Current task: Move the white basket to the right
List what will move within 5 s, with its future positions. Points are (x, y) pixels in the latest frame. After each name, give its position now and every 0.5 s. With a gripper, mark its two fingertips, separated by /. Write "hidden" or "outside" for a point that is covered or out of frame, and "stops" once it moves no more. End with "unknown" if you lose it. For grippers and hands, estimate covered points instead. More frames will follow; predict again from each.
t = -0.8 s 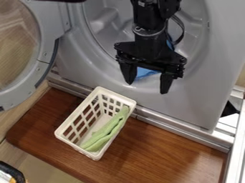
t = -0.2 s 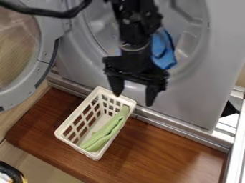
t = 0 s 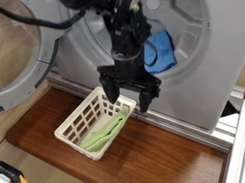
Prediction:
white plastic basket: (96, 123) (96, 123) (96, 123) (90, 127) (98, 131) (125, 137) (152, 143) (167, 148) (173, 152) (179, 156) (183, 158)
green cloth: (106, 131) (106, 133) (101, 135) (98, 138) (107, 143) (135, 150) (162, 157) (176, 161) (182, 162) (188, 164) (191, 165)
black robot gripper: (113, 103)/(144, 112) (115, 123)/(143, 132) (100, 131)/(128, 138) (103, 131)/(120, 137) (116, 134)/(126, 139) (143, 140)/(154, 145) (170, 146)/(181, 151) (181, 148)/(198, 155) (182, 149)/(206, 158) (184, 150)/(214, 160) (185, 151)/(219, 161)

